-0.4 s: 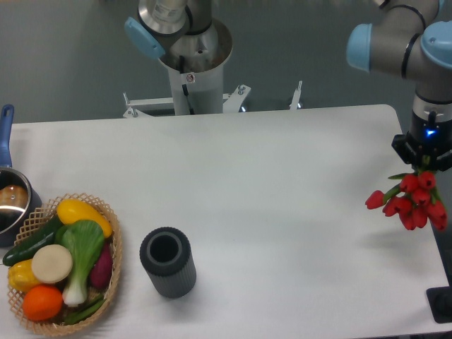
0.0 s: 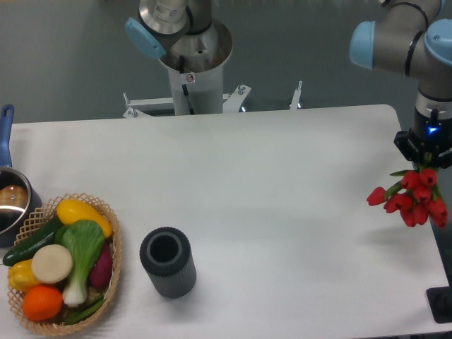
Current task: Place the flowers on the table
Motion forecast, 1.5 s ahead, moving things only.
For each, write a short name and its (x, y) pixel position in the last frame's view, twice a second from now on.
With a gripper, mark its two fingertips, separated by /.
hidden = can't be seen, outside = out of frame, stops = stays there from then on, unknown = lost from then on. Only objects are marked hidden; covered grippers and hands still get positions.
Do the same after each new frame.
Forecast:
red tulip bouquet: (414, 195) (383, 211) (358, 235) (333, 259)
black robot gripper: (419, 165)/(429, 167) (392, 181)/(402, 184) (363, 191)/(387, 199) (334, 202)/(371, 214)

